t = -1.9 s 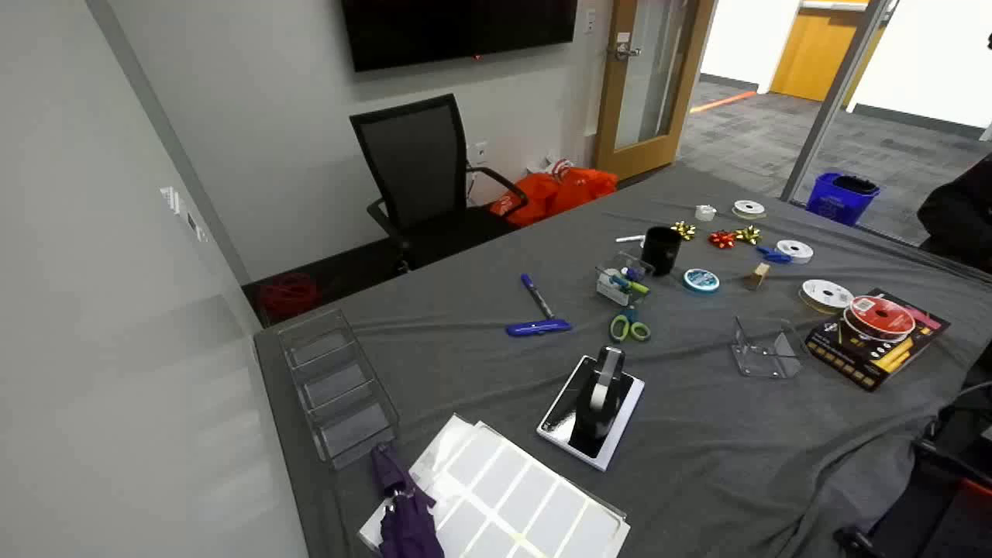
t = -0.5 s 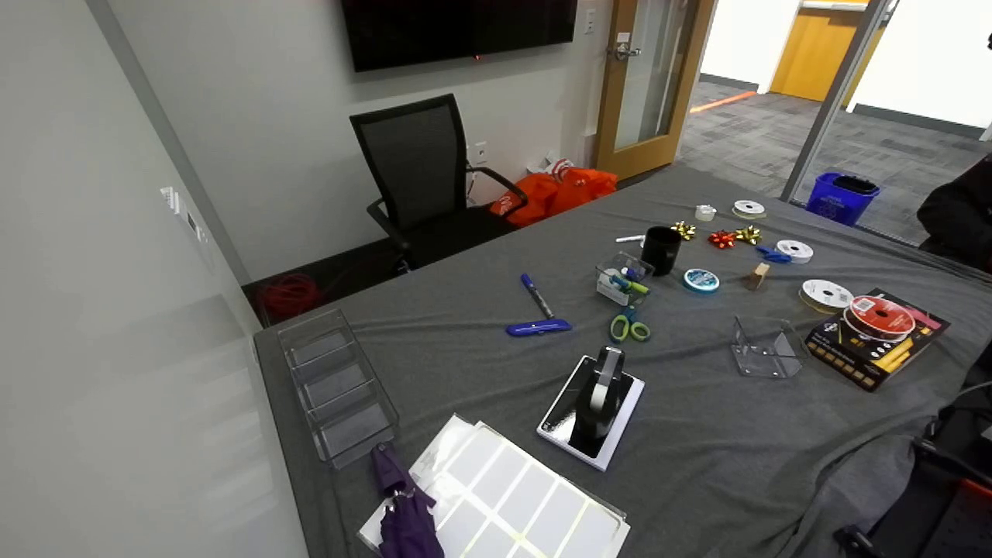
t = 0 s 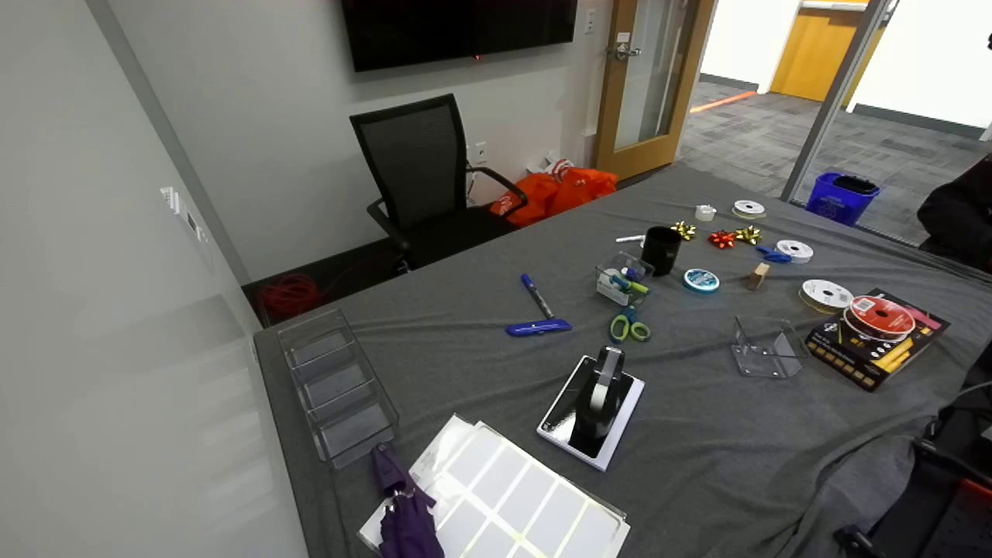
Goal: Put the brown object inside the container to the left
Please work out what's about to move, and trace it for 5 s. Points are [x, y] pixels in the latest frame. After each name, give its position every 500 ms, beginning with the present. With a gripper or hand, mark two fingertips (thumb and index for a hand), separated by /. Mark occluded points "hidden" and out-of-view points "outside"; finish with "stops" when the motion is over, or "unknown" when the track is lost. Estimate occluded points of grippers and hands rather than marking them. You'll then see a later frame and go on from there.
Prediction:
human hand: outside outside outside [987, 209]/[984, 226] [950, 208]/[952, 228] [953, 207]/[945, 226] [990, 166]/[987, 180] [990, 153]/[987, 168] [982, 169]/[982, 188] [977, 203]/[980, 222] [976, 202]/[979, 220]
gripper: outside outside outside outside [984, 126]/[928, 142] [906, 140]/[845, 141] [848, 140]/[798, 124] [848, 142]/[797, 127] [839, 185]/[787, 173] [807, 224]/[761, 209] [787, 243]/[746, 228]

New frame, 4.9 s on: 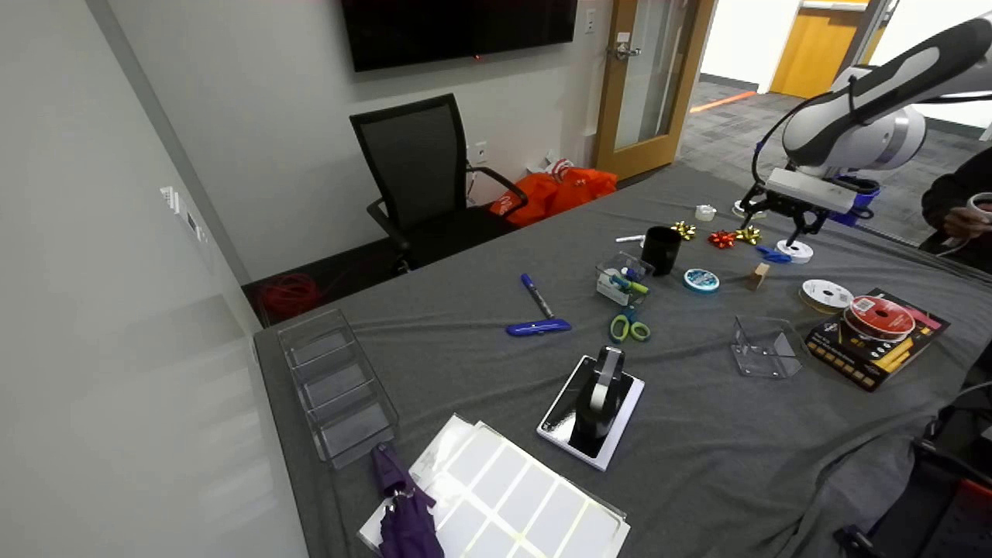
small brown block: [758, 274] [758, 274] [758, 274] [758, 274] [758, 274] [759, 274] [758, 271] [750, 260] [743, 253] [732, 251] [699, 254]
human hand: [977, 208]/[980, 226] [969, 164]/[974, 180] [971, 169]/[977, 186] [972, 179]/[977, 195] [967, 184]/[974, 202] [969, 181]/[976, 197] [971, 171]/[979, 186] [961, 149]/[973, 164] outside [987, 127]/[989, 144] [963, 125]/[967, 143]
gripper: [788, 242]/[747, 227] [784, 243]/[744, 229] [791, 263]/[748, 250] [797, 273]/[755, 260] [787, 282]/[748, 267] [772, 284]/[748, 274] [765, 281]/[753, 276] [758, 267]/[747, 263] [747, 260]/[735, 255] [741, 260]/[729, 255] [703, 256]/[692, 251]

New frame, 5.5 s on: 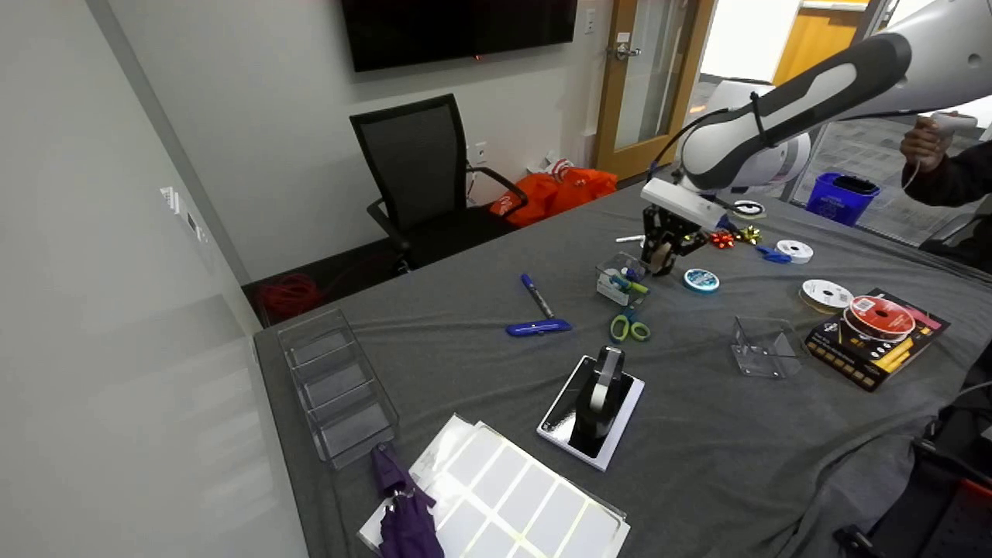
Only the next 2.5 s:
small brown block: [657, 257] [636, 258] [617, 260] [615, 266] stops
human hand: [930, 122]/[938, 141] [908, 138]/[915, 159] [891, 151]/[899, 173] [917, 142]/[924, 159] [950, 125]/[957, 142] [981, 107]/[987, 129]
gripper: [665, 263]/[654, 257] [641, 256]/[632, 248] [619, 264]/[613, 256] [615, 273]/[603, 255] [627, 262]/[608, 235] [654, 246]/[628, 220]

